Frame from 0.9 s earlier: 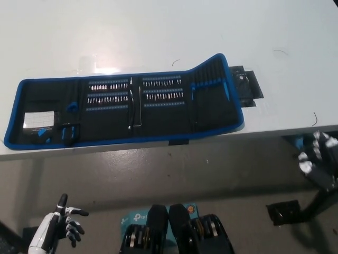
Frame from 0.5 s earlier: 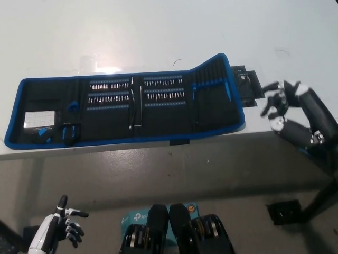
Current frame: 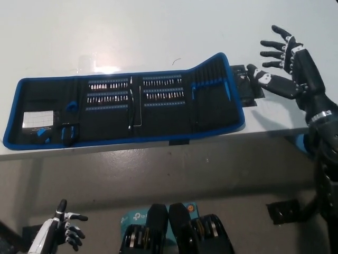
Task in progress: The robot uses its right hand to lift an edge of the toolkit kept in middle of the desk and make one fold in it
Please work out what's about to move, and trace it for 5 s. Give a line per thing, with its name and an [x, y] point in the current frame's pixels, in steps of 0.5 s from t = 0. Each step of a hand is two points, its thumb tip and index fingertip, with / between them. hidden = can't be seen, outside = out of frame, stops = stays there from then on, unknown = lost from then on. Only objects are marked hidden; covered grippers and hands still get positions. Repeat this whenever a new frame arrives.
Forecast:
black toolkit case with blue trim: [127, 107] [127, 107] [125, 107] [118, 109] [111, 109] [102, 108] [93, 111] stops
left robot hand: [64, 201]/[87, 219] [64, 201]/[87, 220] [65, 198]/[88, 218] [66, 194]/[89, 215] [67, 193]/[90, 213] [69, 193]/[92, 213] [71, 189]/[94, 209] [73, 186]/[95, 207] [74, 188]/[96, 209] [72, 192]/[94, 213] [71, 196]/[93, 218]
right robot hand: [249, 66]/[273, 27] [221, 103]/[247, 67] [208, 120]/[234, 85] [207, 115]/[224, 96] [205, 108]/[213, 97] [184, 101]/[187, 85] [160, 129]/[155, 112] [154, 130]/[146, 113] [149, 135]/[138, 104] [134, 162]/[126, 119] [124, 146]/[115, 104]

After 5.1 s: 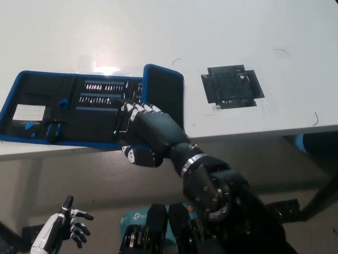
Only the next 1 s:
right robot hand: [122, 143]/[113, 101] [198, 115]/[202, 55] [281, 174]/[285, 137]

